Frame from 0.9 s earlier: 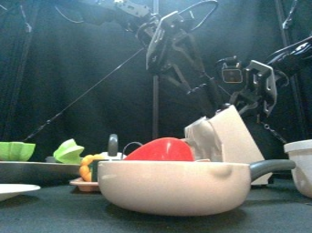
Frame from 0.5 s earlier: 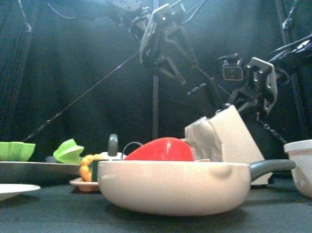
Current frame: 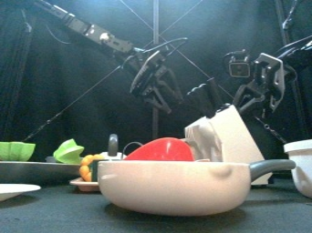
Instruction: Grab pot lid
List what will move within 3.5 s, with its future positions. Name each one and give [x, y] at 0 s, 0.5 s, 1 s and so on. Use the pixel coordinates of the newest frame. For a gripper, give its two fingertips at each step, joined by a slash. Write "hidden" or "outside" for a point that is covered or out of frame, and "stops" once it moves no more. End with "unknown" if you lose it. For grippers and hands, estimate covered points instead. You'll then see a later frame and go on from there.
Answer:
left gripper: [170, 112]/[181, 102] [161, 145]/[172, 140] [154, 162]/[166, 156] [154, 169]/[165, 163] [154, 172]/[164, 168] [155, 173]/[162, 171] [156, 172]/[160, 170] [157, 166]/[161, 164]

